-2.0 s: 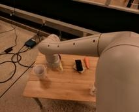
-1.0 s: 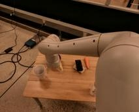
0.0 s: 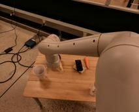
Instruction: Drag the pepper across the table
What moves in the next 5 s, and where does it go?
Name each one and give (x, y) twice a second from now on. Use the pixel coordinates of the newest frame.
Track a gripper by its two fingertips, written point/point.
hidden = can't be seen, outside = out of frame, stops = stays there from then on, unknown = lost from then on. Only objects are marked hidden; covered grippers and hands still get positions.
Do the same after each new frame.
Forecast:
robot's right gripper: (49, 74)/(63, 73) (49, 74)/(63, 73) (49, 74)/(63, 73) (49, 74)/(63, 73) (49, 74)/(63, 73) (49, 74)/(63, 73) (49, 74)/(63, 73) (53, 70)/(66, 68) (64, 59)/(75, 57) (68, 55)/(78, 53) (72, 54)/(82, 53)

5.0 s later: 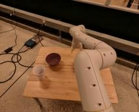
robot's right gripper: (72, 54)/(82, 53) (75, 54)/(85, 55) (77, 55)/(87, 55) (79, 57)/(89, 57) (80, 60)/(90, 60) (82, 62)/(92, 62) (83, 65)/(94, 66) (83, 67)/(93, 67) (83, 67)/(93, 67) (83, 67)/(93, 68) (85, 67)/(90, 68)

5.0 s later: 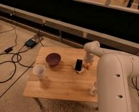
orange pepper: (88, 63) (90, 64) (91, 64) (90, 65) (89, 67) (88, 68) (87, 71) (86, 74) (85, 77) (83, 81) (82, 85)
robot's right gripper: (85, 67)/(90, 68) (88, 67)/(89, 67) (90, 68)/(91, 68) (90, 70)/(91, 70) (88, 72)/(89, 72) (87, 73)/(88, 73) (86, 75)/(87, 75) (86, 78)/(87, 78) (85, 81)/(86, 81) (83, 85)/(84, 84) (82, 88)/(83, 88)

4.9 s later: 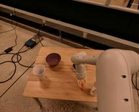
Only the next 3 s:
orange pepper: (82, 84) (81, 89) (81, 94) (82, 102) hidden hidden hidden
robot's right gripper: (82, 87)/(83, 87) (81, 92)/(82, 92) (81, 97)/(82, 97) (82, 104)/(83, 104) outside outside outside

